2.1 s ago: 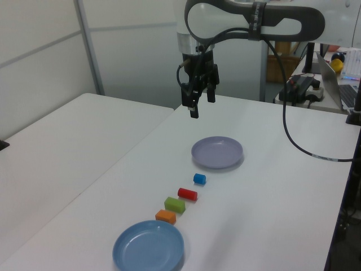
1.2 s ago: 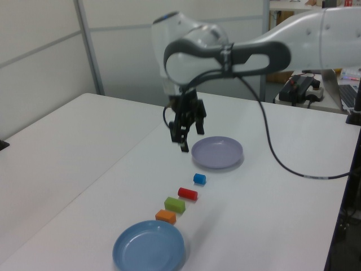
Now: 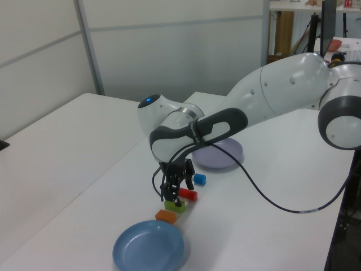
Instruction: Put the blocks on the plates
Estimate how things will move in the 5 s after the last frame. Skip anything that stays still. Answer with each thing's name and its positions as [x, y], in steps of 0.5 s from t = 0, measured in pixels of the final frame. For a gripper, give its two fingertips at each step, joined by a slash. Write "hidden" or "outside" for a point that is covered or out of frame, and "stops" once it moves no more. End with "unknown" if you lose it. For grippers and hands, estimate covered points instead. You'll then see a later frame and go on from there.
green block: [175, 205] [175, 206] [171, 198] [165, 210] [159, 230] [154, 242] [153, 245] [153, 245] [153, 244] [154, 243] [155, 240]
gripper: [191, 190]/[179, 205] [184, 203]/[175, 214] [179, 200]/[173, 207] [168, 208]/[162, 216] [168, 220]/[163, 229] [170, 212]/[159, 230] [185, 184]/[170, 204] [191, 184]/[177, 203] [178, 205]/[164, 223] [178, 205]/[164, 223] [178, 204]/[163, 220]

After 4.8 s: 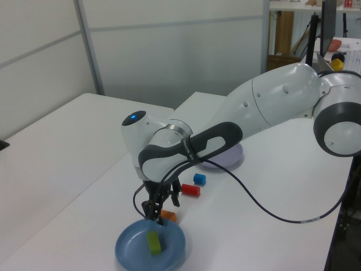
green block: [154, 243] [157, 235] [157, 235] [157, 235] [157, 235] [157, 235] [157, 235] [156, 238] stops
orange block: [167, 216] [170, 211] [170, 211] [170, 211] [170, 211] [170, 211] [176, 212] [180, 212] [176, 203] [162, 206] [152, 230]
blue plate: [150, 246] [153, 238] [153, 238] [153, 238] [153, 238] [153, 238] [153, 238] [152, 241] stops
gripper: [177, 206]/[162, 223] [182, 199]/[166, 214] [177, 192]/[159, 207] [183, 186]/[165, 199] [186, 190]/[168, 202] [184, 192]/[159, 196] [194, 207]/[168, 210] [191, 215]/[171, 218] [187, 208]/[172, 210] [170, 211]/[155, 219] [161, 226]/[147, 238]

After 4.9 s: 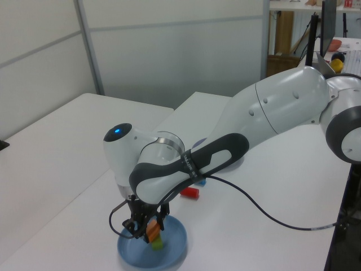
red cylinder: [190, 192] [190, 190] [189, 192] [190, 191] [191, 187] [195, 170] [207, 152] [218, 152] [212, 159] [211, 160] [209, 160]
gripper: [161, 230]/[147, 241] [161, 216]/[138, 233] [183, 166]/[167, 182] [199, 186]/[187, 199] [198, 185]/[193, 191] [196, 169]/[191, 174] [223, 146]/[218, 150] [225, 150]/[220, 154] [220, 148]/[210, 158] [209, 163]/[196, 175] [209, 172]/[199, 182]

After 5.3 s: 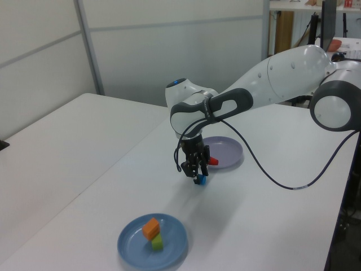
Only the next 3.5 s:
blue cylinder: [200, 179] [200, 179] [202, 176] [206, 157] [218, 145] [221, 153] [219, 157] [219, 157]
gripper: [206, 175]/[198, 183] [207, 175]/[199, 184] [206, 179]/[201, 184] [206, 153]/[200, 158] [226, 145]/[221, 150] [226, 142]/[216, 151] [215, 127]/[198, 140] [215, 111]/[196, 124]

